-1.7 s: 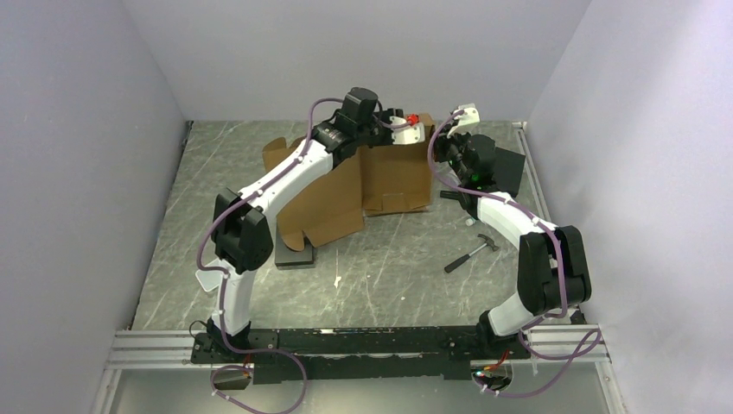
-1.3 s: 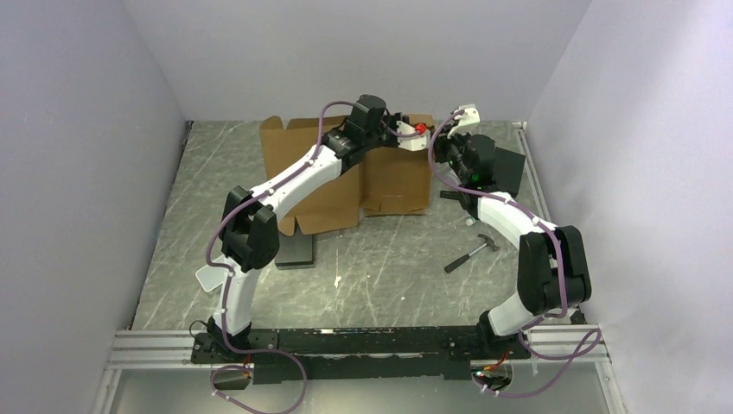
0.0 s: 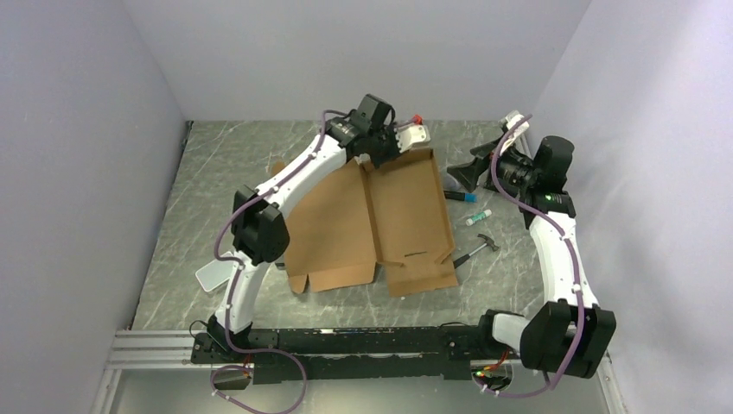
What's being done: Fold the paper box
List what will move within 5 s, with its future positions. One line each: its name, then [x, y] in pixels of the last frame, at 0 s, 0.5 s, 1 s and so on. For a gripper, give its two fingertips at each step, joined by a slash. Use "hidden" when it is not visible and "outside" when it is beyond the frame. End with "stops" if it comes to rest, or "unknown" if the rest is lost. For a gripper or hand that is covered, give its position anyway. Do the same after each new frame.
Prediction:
brown cardboard box: [365, 225] [364, 240] stops
robot's left gripper: [395, 160]/[395, 160] [383, 189]/[383, 189] [382, 183]/[386, 190] [383, 189]/[387, 197] [389, 193]/[389, 193] [385, 183]/[392, 197] [377, 163]/[390, 180] [313, 192]/[342, 195] [329, 270]/[348, 264] [336, 285]/[358, 271] [341, 273]/[366, 261]
robot's right gripper: [449, 168]/[471, 151] [445, 178]/[465, 165] [442, 182]/[461, 169] [439, 185]/[457, 172] [437, 187]/[455, 174] [438, 189]/[456, 176] [440, 189]/[459, 176] [438, 216]/[450, 187] [430, 234]/[434, 202] stops

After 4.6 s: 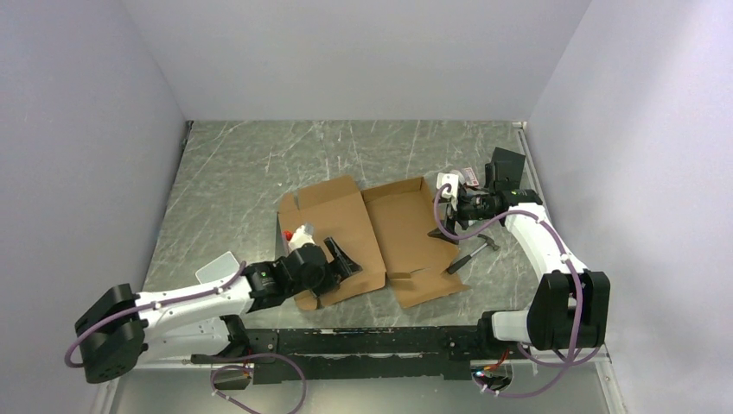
brown cardboard box: [369, 242] [369, 242] [369, 242] [369, 242] [369, 242] [369, 242] [368, 242] [366, 230] [362, 195] [378, 177] [382, 177]
robot's left gripper: [339, 282]/[360, 267] [340, 268]/[365, 264] [333, 250]/[359, 269] [345, 274]/[363, 303] [334, 265]/[357, 293] [326, 264]/[351, 289] [326, 264]/[352, 288] [324, 262]/[351, 284] [319, 253]/[348, 271] [309, 240]/[342, 249] [297, 217]/[319, 213]
robot's right gripper: [429, 233]/[433, 202] [429, 234]/[434, 202] [429, 234]/[433, 202] [429, 234]/[433, 202] [412, 189]/[408, 159] [394, 196]/[389, 177] [393, 191]/[393, 189] [404, 191]/[404, 191] [423, 183]/[423, 183] [440, 190]/[440, 190] [441, 191]/[441, 191]

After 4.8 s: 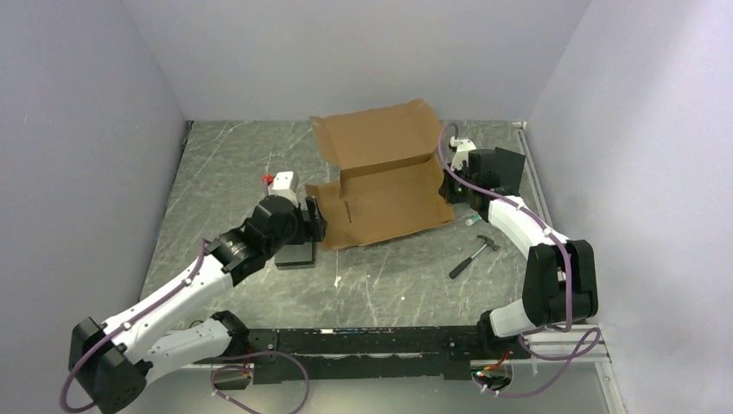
brown cardboard box: [381, 175] [381, 180] [378, 184] [376, 188] [374, 190] stops
robot's left gripper: [297, 223]/[325, 221] [314, 212]/[326, 209] [325, 213]/[325, 213] [329, 212]/[331, 212] [331, 216]/[339, 214] [332, 214]/[342, 211] [330, 216]/[339, 212] [330, 216]/[334, 213] [322, 223]/[332, 217] [315, 224]/[325, 219] [303, 231]/[316, 224]
robot's right gripper: [441, 190]/[442, 190] [435, 195]/[436, 195] [431, 199]/[432, 198] [429, 202]/[429, 202] stops

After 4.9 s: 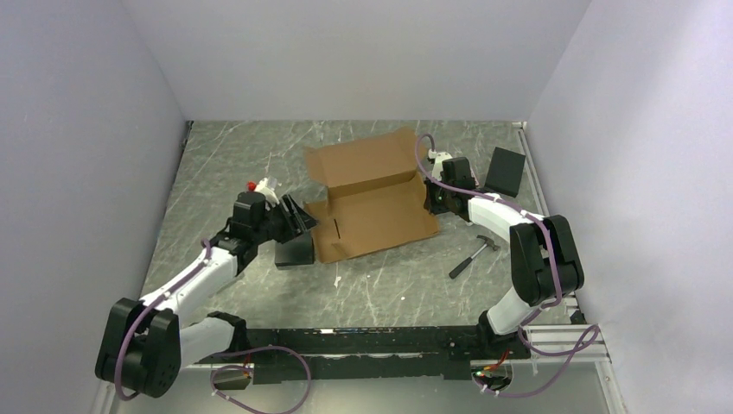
robot's left gripper: [306, 228]/[318, 222] [302, 238]/[313, 231] [314, 218]/[314, 218] [326, 211]/[326, 211] [328, 210]/[332, 209] [329, 219]/[334, 214] [316, 221]/[323, 216] [310, 225]/[314, 221] [311, 217]/[313, 215] stops

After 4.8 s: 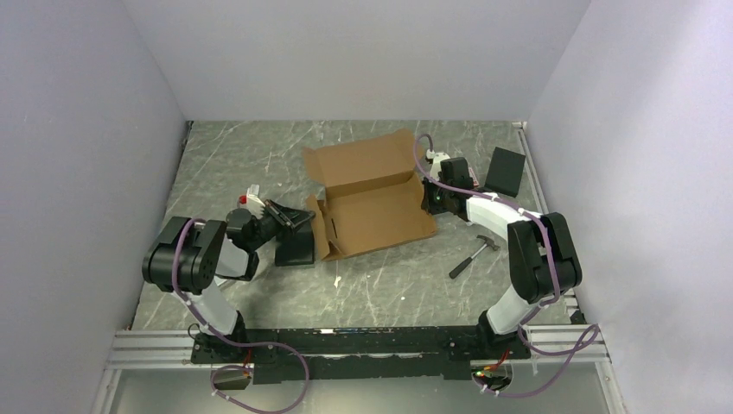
robot's left gripper: [314, 213]/[314, 212] [308, 217]/[313, 211] [310, 231]/[319, 222] [318, 228]/[323, 219] [321, 226]/[326, 217] [327, 220]/[335, 211] [329, 222]/[342, 215] [328, 229]/[344, 224] [330, 232]/[332, 231] [325, 224]/[325, 224] [321, 218]/[325, 218]

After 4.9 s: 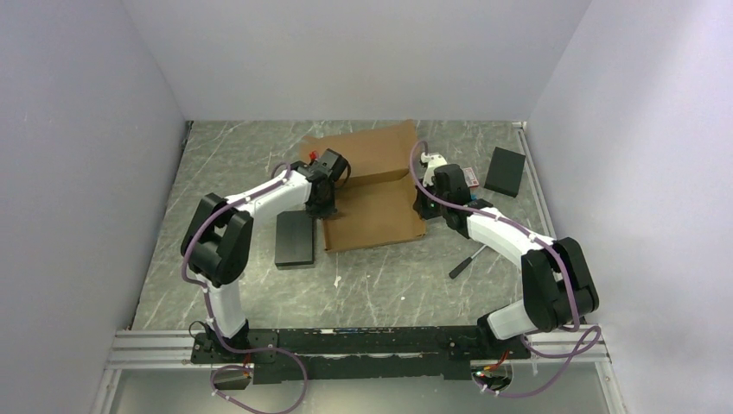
robot's left gripper: [322, 218]/[324, 217] [318, 219]/[330, 219] [315, 216]/[337, 217] [311, 219]/[334, 219] [309, 218]/[323, 217] [317, 215]/[318, 215] [311, 217]/[330, 217] [310, 222]/[333, 222] [308, 212]/[336, 210] [294, 208]/[322, 207] [290, 207]/[318, 208]

